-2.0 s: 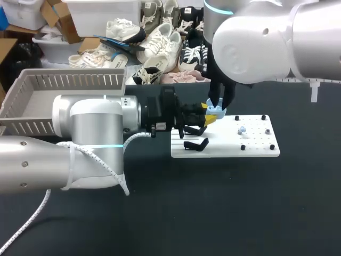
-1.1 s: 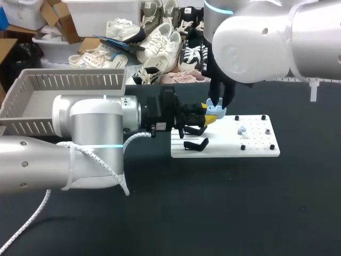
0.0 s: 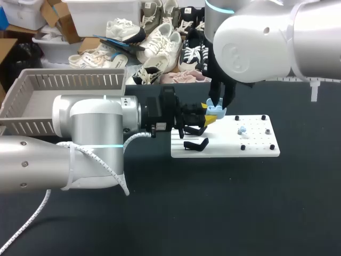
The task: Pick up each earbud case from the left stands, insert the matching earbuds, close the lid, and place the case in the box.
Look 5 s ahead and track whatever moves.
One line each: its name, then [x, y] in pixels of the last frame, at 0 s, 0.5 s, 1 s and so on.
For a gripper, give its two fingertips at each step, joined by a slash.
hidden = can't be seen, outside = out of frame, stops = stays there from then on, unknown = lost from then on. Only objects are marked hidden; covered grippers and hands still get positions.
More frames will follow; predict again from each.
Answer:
robot's right gripper: [219, 106]/[224, 108] [219, 108]/[224, 110] [216, 107]/[226, 111] [221, 111]/[231, 113] [236, 123]/[248, 126] [244, 126]/[255, 130] [243, 126]/[253, 131] [240, 128]/[251, 133] stops

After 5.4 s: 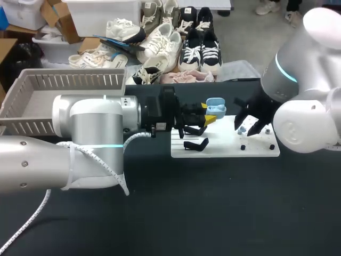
light blue earbud: [242, 130] [242, 130] [242, 130] [242, 129] [246, 130] [251, 133] [252, 134] [247, 124] [232, 110] [224, 103] [220, 103]
robot's right gripper: [238, 129]/[248, 134] [239, 130]/[247, 133] [240, 131]/[245, 133] [241, 130]/[245, 132] [245, 128]/[249, 130] [251, 134]/[256, 136] [250, 136]/[255, 136] [243, 125]/[248, 124] [228, 110]/[233, 109] [221, 103]/[226, 101] [217, 102]/[221, 101]

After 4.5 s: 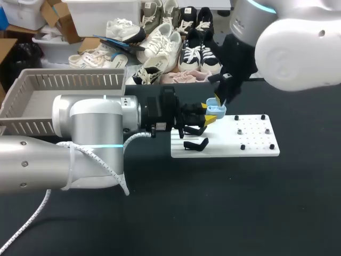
light blue earbud: [224, 103] [220, 103] [216, 103] [214, 103] [215, 103] [215, 103] stops
robot's right gripper: [221, 103]/[226, 101] [217, 102]/[221, 101] [212, 104]/[216, 102] [211, 103]/[216, 102] [211, 102]/[216, 101] [212, 104]/[217, 103] stops

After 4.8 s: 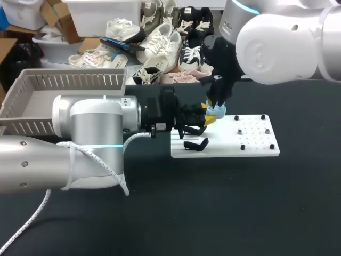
robot's right gripper: [213, 105]/[217, 104] [212, 107]/[216, 106] [212, 106]/[216, 105] [212, 107]/[217, 105] [212, 107]/[216, 106] [211, 108]/[215, 106] [210, 109]/[215, 107] [209, 110]/[216, 107] [208, 109]/[216, 107] [208, 109]/[217, 106] [208, 100]/[218, 97]

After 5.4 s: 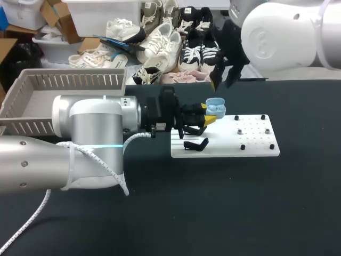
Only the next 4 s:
light blue earbud case: [216, 108] [216, 109] [216, 109] [216, 111] [216, 111] [191, 99] [157, 95] [120, 92] [91, 90]
robot's left gripper: [213, 110]/[215, 117] [213, 110]/[215, 117] [213, 110]/[215, 117] [213, 110]/[215, 117] [213, 110]/[215, 117] [193, 99]/[195, 106] [143, 85]/[146, 92] [94, 87]/[98, 94] [86, 91]/[90, 96]
robot's right gripper: [216, 87]/[226, 85] [215, 95]/[225, 93] [216, 98]/[226, 96] [217, 102]/[227, 101] [231, 95]/[242, 95] [242, 110]/[254, 111] [244, 116]/[256, 118] [239, 119]/[251, 121] [229, 120]/[240, 122]

